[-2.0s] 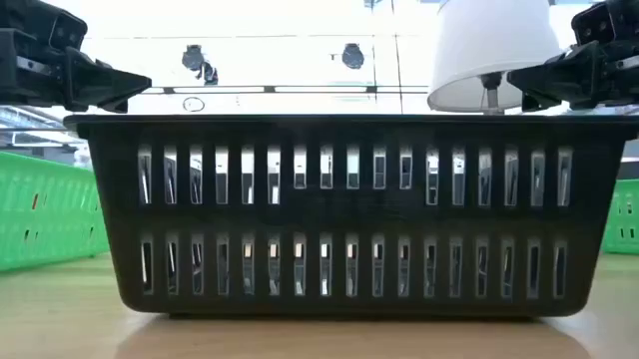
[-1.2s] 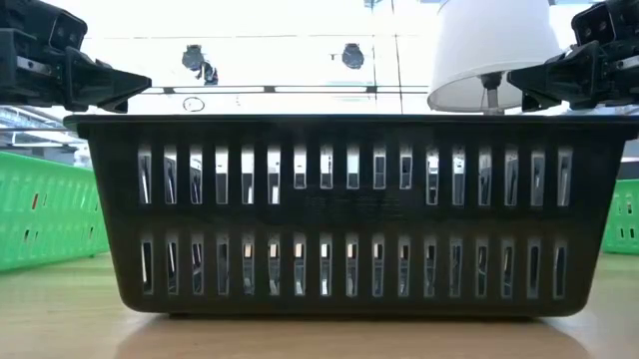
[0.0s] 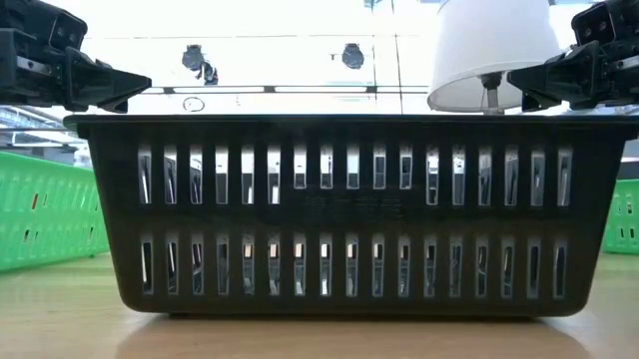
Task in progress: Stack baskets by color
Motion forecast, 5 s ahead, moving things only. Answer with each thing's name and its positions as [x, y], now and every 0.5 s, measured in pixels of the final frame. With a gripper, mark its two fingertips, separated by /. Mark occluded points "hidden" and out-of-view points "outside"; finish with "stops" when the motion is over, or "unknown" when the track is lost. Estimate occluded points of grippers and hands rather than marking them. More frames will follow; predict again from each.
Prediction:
robot's left gripper: [150, 82]/[147, 81] [150, 82]/[147, 81] [150, 82]/[147, 81] [155, 86]/[153, 85] [156, 84]/[153, 83] [153, 76]/[151, 73] [152, 90]/[150, 87] [165, 32]/[165, 32] outside outside outside
robot's right gripper: [517, 89]/[517, 89] [517, 89]/[517, 89] [517, 89]/[517, 89] [513, 79]/[512, 79] [513, 78]/[512, 78] [513, 79]/[513, 79] [514, 89]/[514, 89] [514, 90]/[514, 90] [514, 89]/[514, 89] [514, 85]/[513, 85] outside

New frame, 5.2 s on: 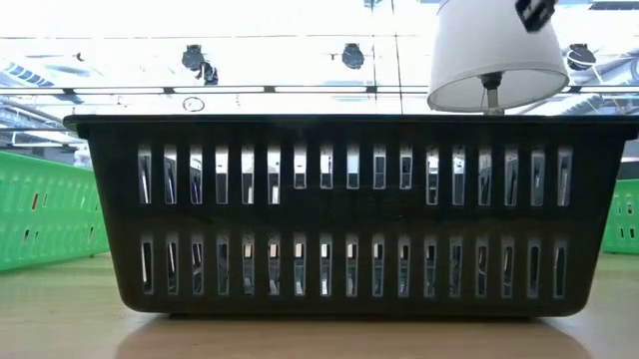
robot's left gripper: outside outside outside outside outside outside [379, 53]/[381, 49] [403, 132]/[409, 131] [407, 174]/[409, 182] [411, 180]/[413, 190] [415, 177]/[415, 189]
robot's right gripper: outside outside outside [439, 7]/[439, 7] [468, 73]/[468, 73] [458, 62]/[458, 62] [461, 66]/[461, 66] [450, 76]/[450, 76] [444, 70]/[444, 71] stops

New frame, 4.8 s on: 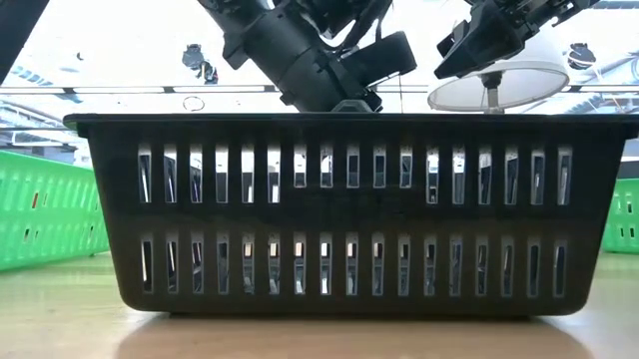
robot's left gripper: [413, 179]/[414, 190] [415, 178]/[415, 187] [413, 191]/[412, 197] [416, 200]/[416, 201] [415, 118]/[415, 118] outside outside outside outside outside outside
robot's right gripper: [444, 71]/[444, 71] [444, 71]/[444, 71] [444, 71]/[444, 71] [444, 71]/[444, 71] [454, 75]/[454, 75] [478, 28]/[477, 28] [474, 33]/[474, 33] [480, 54]/[480, 54] stops

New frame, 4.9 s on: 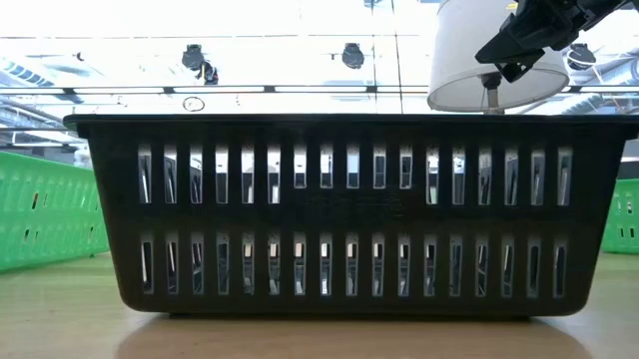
black slotted basket: [354, 215] [354, 215] [354, 215] [354, 215] [359, 215] [367, 214] stops
black slotted basket: hidden hidden [379, 18] [372, 34] [369, 101] [372, 140] [367, 186] stops
robot's left gripper: outside outside outside outside [339, 92]/[340, 93] [332, 120]/[334, 122] [331, 83]/[336, 82] outside outside outside outside
robot's right gripper: [484, 52]/[484, 53] [484, 53]/[484, 53] [484, 53]/[484, 53] [484, 53]/[484, 53] [484, 53]/[484, 53] [484, 53]/[484, 53] [484, 52]/[484, 53] [488, 66]/[488, 66] [503, 119]/[503, 119] [506, 184]/[503, 181] [510, 179]/[504, 179]

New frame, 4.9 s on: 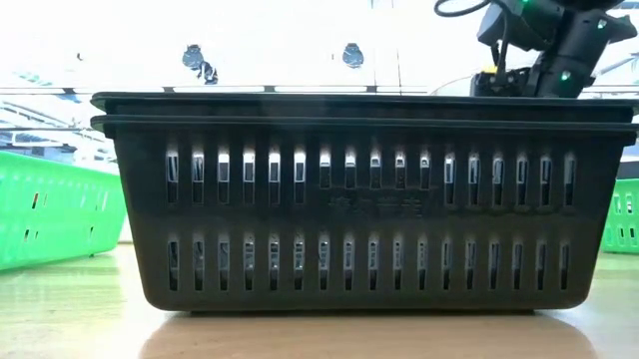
green slotted basket: hidden hidden hidden hidden hidden [382, 51] [347, 52] [348, 60] [351, 60] [353, 60] [308, 37]
robot's left gripper: outside outside outside outside outside outside outside outside [336, 25]/[342, 23] [340, 26]/[340, 26] outside
robot's right gripper: [506, 179]/[501, 178] [510, 193]/[505, 192] [509, 193]/[508, 193] [497, 133]/[497, 133] [478, 63]/[478, 63] [431, 31]/[430, 31] [408, 36]/[408, 37] [409, 45]/[409, 46] [412, 49]/[412, 50] [412, 48]/[412, 49] outside

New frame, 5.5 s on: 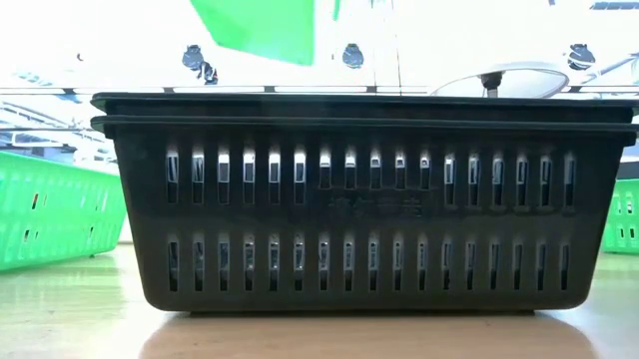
green slotted basket: [263, 14] hidden hidden hidden [70, 14] [59, 54] [49, 114] [48, 154] [49, 173] [51, 186] [52, 197]

